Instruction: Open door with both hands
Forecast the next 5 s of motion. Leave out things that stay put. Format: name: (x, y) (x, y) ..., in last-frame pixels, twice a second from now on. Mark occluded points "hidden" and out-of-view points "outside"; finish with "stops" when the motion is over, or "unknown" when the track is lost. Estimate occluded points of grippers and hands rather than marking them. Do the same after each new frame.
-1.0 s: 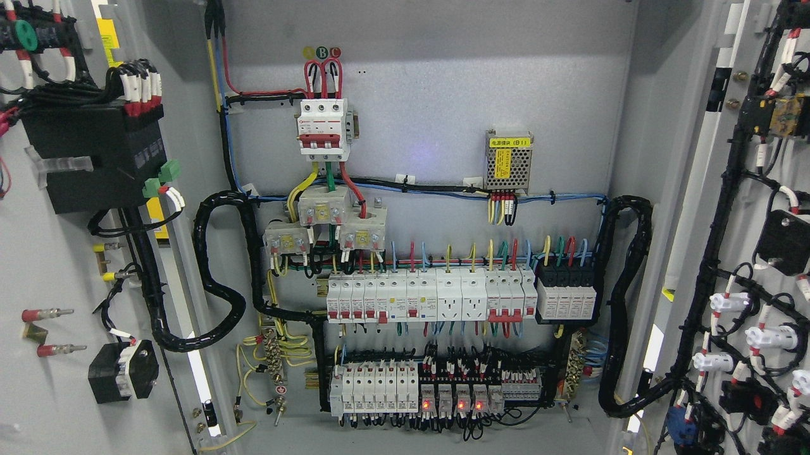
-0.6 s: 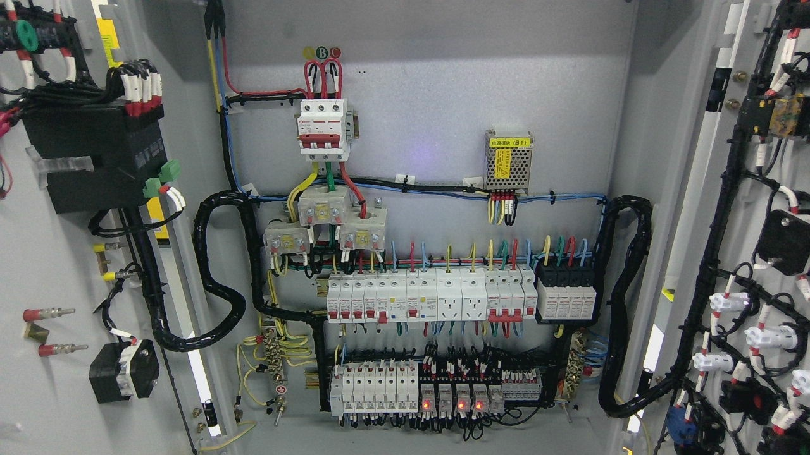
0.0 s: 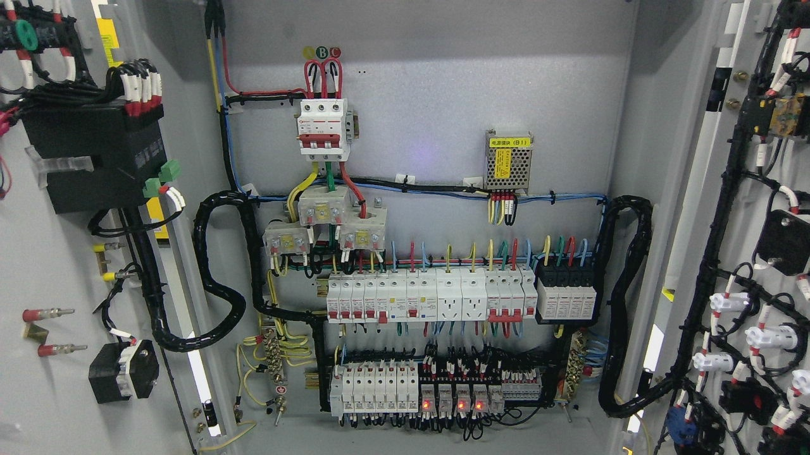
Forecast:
grey cabinet door with black meter modules: (78, 238) (78, 238) (77, 239) (74, 241) (72, 244) (69, 248) (68, 253) (67, 256) stops

